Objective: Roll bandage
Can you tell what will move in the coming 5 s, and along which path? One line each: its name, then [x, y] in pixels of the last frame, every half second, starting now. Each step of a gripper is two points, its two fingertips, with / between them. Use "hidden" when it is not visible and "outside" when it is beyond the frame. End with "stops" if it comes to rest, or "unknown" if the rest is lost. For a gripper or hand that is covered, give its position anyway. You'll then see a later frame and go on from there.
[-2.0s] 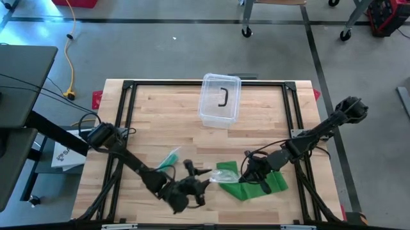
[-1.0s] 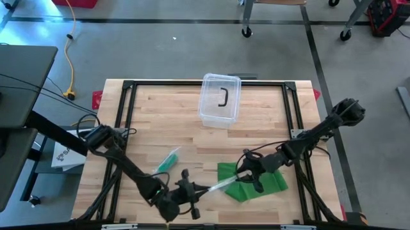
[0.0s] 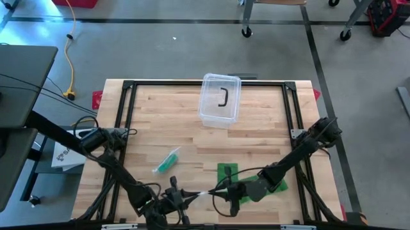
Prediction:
clear plastic bag: [204, 194] [206, 196] [208, 198] [209, 199] [209, 200] [209, 199] [209, 198] [209, 197] [209, 197] [209, 199] [209, 200]
robot's left gripper: [201, 193]/[201, 193] [200, 193]/[202, 199] [197, 194]/[198, 199] [198, 195]/[199, 201] [204, 201]/[204, 201] [204, 201]/[204, 201] [204, 200]/[204, 200] [205, 198]/[205, 198] [206, 198]/[206, 198] [202, 203]/[202, 203] [200, 205]/[200, 205]
robot's right gripper: [208, 192]/[208, 192] [205, 192]/[205, 192] [205, 194]/[205, 194] [207, 202]/[207, 202] [207, 201]/[207, 201] [208, 195]/[208, 193] [207, 203]/[206, 195] [205, 201]/[204, 197] [205, 198]/[205, 197] [208, 200]/[208, 199] [217, 200]/[217, 199]

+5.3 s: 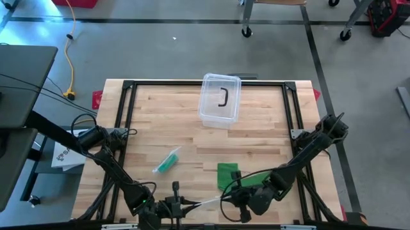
clear plastic bag: [209, 201] [209, 202] [209, 203] [209, 203] [205, 168] [193, 158] stops
robot's left gripper: [200, 206]/[200, 206] [200, 206]/[200, 206] [203, 206]/[203, 206] [205, 205]/[205, 205] [197, 171]/[197, 171] [199, 168]/[199, 170] [194, 163]/[197, 170] [195, 175]/[198, 181] [196, 184]/[199, 191] [196, 185]/[199, 191] [199, 186]/[201, 193]
robot's right gripper: [222, 200]/[222, 199] [225, 199]/[225, 197] [216, 203]/[215, 193] [212, 204]/[211, 195] [224, 185]/[225, 177] [232, 187]/[233, 179] [240, 187]/[242, 180] [274, 179]/[280, 175] [278, 179]/[284, 175] [267, 182]/[272, 178] [270, 180]/[272, 178]

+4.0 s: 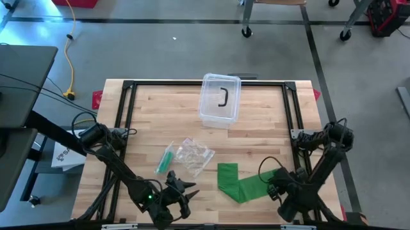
green bandage: [248, 186] [248, 186] [248, 186] [248, 186] [248, 186] [248, 186] [247, 185] [245, 183] [242, 182] [236, 189] [233, 194]
robot's left gripper: [196, 184]/[199, 191] [196, 185]/[199, 191] [199, 186]/[201, 193] [210, 184]/[212, 192] [224, 175]/[224, 182] [224, 167]/[225, 174] [224, 169]/[225, 175] [224, 170]/[225, 177] [226, 170]/[227, 177] [220, 168]/[220, 175] [219, 178]/[219, 185]
robot's right gripper: [278, 179]/[284, 175] [267, 182]/[272, 178] [270, 180]/[272, 178] [267, 181]/[267, 181] [283, 192]/[284, 183] [281, 188]/[282, 180] [277, 186]/[278, 179] [274, 179]/[275, 177] [271, 176]/[271, 176] [254, 183]/[254, 183] [248, 187]/[248, 187]

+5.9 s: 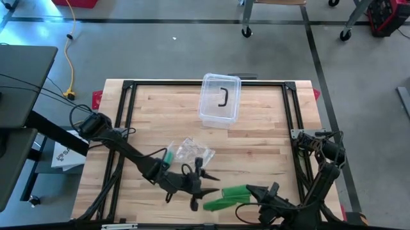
green bandage: [231, 198] [232, 199] [232, 199] [232, 200] [232, 202] [235, 204] [237, 205] [236, 205] stops
robot's left gripper: [220, 181]/[219, 189] [223, 185]/[221, 193] [223, 186]/[222, 194] [225, 188]/[223, 196] [228, 187]/[227, 194] [223, 191]/[223, 197] [228, 197]/[226, 202] [231, 194]/[229, 200] [229, 195]/[227, 200] [228, 196]/[225, 200] [225, 196]/[225, 196]
robot's right gripper: [247, 186]/[247, 186] [246, 187]/[246, 187] [246, 187]/[246, 187] [245, 189]/[245, 189] [246, 193]/[246, 193] [252, 195]/[252, 195] [252, 195]/[252, 195] [250, 195]/[250, 195] [250, 193]/[250, 192] [246, 192]/[246, 192] [245, 194]/[245, 194]

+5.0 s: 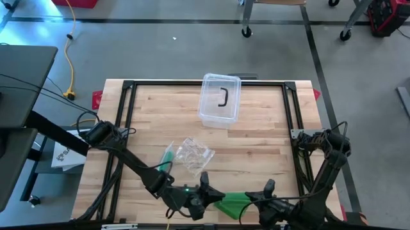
green bandage: [233, 204] [229, 200] [230, 200] [230, 202] [227, 193] [223, 179] [222, 175] [223, 175] [224, 173] stops
robot's left gripper: [225, 196]/[225, 196] [225, 192]/[225, 192] [228, 192]/[226, 198] [228, 193]/[227, 196] [224, 186]/[224, 186] [213, 168]/[213, 168] [214, 172]/[214, 172] [218, 169]/[218, 169] [219, 171]/[219, 172] [210, 155]/[210, 155] [200, 142]/[200, 142]
robot's right gripper: [245, 194]/[245, 194] [244, 194]/[244, 194] [245, 194]/[245, 194] [244, 193]/[244, 193] [243, 192]/[243, 191] [249, 195]/[251, 186] [247, 183]/[251, 175] [227, 198]/[228, 189] [218, 184]/[219, 176] [222, 201]/[220, 193] [238, 213]/[237, 207]

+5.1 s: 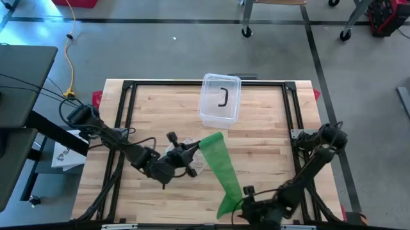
green bandage: [224, 171] [227, 179] [229, 182] [225, 174] [213, 159] [211, 161] [209, 156] [206, 151] [204, 154] [203, 160] [202, 160]
robot's left gripper: [201, 142]/[201, 142] [201, 146]/[201, 146] [197, 141]/[197, 141] [209, 132]/[209, 132] [209, 145]/[209, 146] [206, 149]/[206, 149] [205, 143]/[205, 144] [196, 132]/[196, 132] [188, 128]/[188, 128] [187, 136]/[188, 136] [187, 131]/[187, 131]
robot's right gripper: [238, 215]/[237, 210] outside/[239, 226] outside [236, 228]/[235, 223] [233, 204]/[231, 197] [234, 200]/[233, 190] [215, 172]/[215, 171] [212, 176]/[212, 176] [222, 190]/[222, 190] [218, 186]/[218, 186] [224, 197]/[224, 197]

